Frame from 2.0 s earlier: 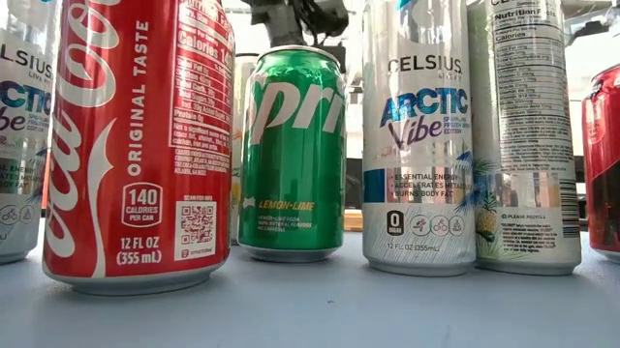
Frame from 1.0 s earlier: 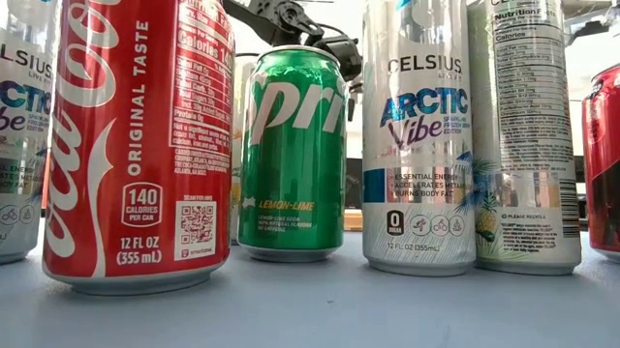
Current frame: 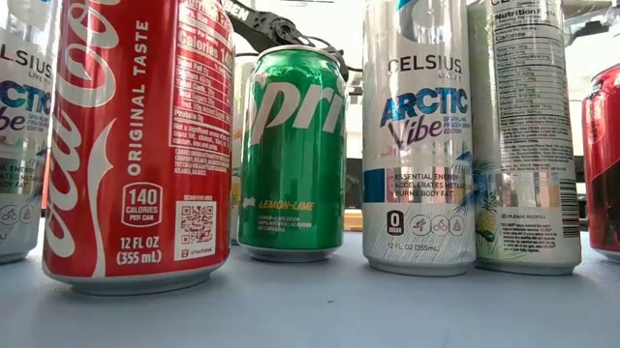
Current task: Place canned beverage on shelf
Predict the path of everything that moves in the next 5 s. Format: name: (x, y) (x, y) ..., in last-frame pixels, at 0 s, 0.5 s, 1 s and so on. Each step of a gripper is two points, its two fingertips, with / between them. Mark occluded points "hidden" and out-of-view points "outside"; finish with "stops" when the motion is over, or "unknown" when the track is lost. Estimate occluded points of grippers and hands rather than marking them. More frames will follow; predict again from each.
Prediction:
robot's left gripper: (313, 166)/(313, 166) (322, 148)/(322, 148) (309, 41)/(309, 41) outside outside stops
robot's right gripper: (406, 5)/(401, 23) (408, 6)/(403, 23) (396, 37)/(403, 47) (356, 125)/(358, 126) (339, 173)/(339, 173) (331, 187)/(331, 187) (328, 187)/(328, 187) (324, 182)/(324, 182) (326, 189)/(326, 189) (336, 192)/(337, 193) (338, 191)/(350, 194)

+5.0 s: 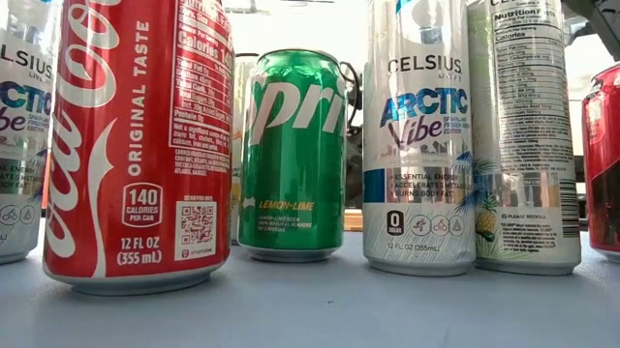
robot's right gripper: (338, 192)/(349, 195) (329, 183)/(342, 186) (324, 198)/(337, 201) (322, 193)/(334, 196) (321, 180)/(333, 183) (314, 174)/(328, 178) (309, 171)/(322, 174) stops

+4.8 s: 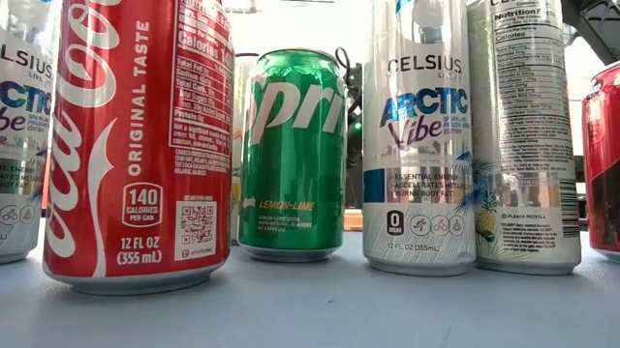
robot's right gripper: (309, 170)/(324, 174) (308, 169)/(323, 173) (308, 169)/(323, 173) (305, 163)/(320, 168) (297, 172)/(313, 178) (301, 176)/(319, 182) (309, 190)/(328, 195) (309, 191)/(328, 194) (304, 185)/(322, 189) (300, 180)/(314, 183) (302, 181)/(311, 181)

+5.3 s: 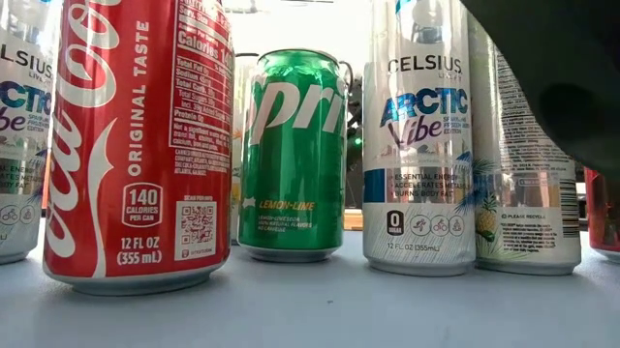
robot's right gripper: (301, 180)/(309, 181) (306, 180)/(313, 181) (301, 175)/(309, 177) (299, 168)/(307, 171) (298, 161)/(306, 165) (299, 165)/(307, 170) (297, 164)/(309, 171) (301, 164)/(313, 171) (309, 176)/(319, 182) (340, 173)/(346, 177) (388, 47)/(389, 75)

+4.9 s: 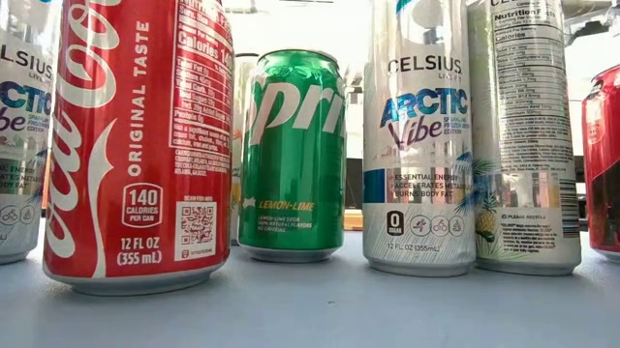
green Sprite can: (293, 157) (293, 157) (293, 157) (293, 157) (293, 157) (293, 157) (293, 157) (293, 157) (292, 157) (285, 156) (268, 152)
robot's left gripper: outside outside outside outside (336, 2)/outside (343, 17)/outside (345, 29)/outside (347, 59)/(319, 0) (344, 77)/(316, 22) (332, 86)/(312, 48) (320, 69)/(306, 46)
robot's right gripper: (377, 79)/(379, 98) (428, 21)/(432, 52) (469, 51)/(476, 75) (485, 54)/(480, 76) (493, 48)/(483, 71) stops

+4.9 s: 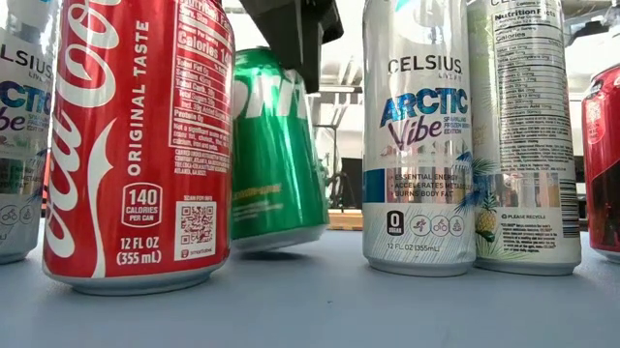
green Sprite can: (267, 152) (272, 154) (268, 149) (264, 151) (262, 152) (261, 152) (262, 148) (276, 130) (289, 112) (303, 112) (316, 126)
robot's left gripper: (323, 68)/(310, 43) (334, 63)/(311, 20) (311, 59)/(281, 9) (321, 38)/outside (315, 49)/outside (305, 63)/(287, 15) (292, 81)/(274, 37) (291, 80)/(274, 39) (308, 53)/(299, 12) (350, 14)/outside (352, 61)/(349, 43)

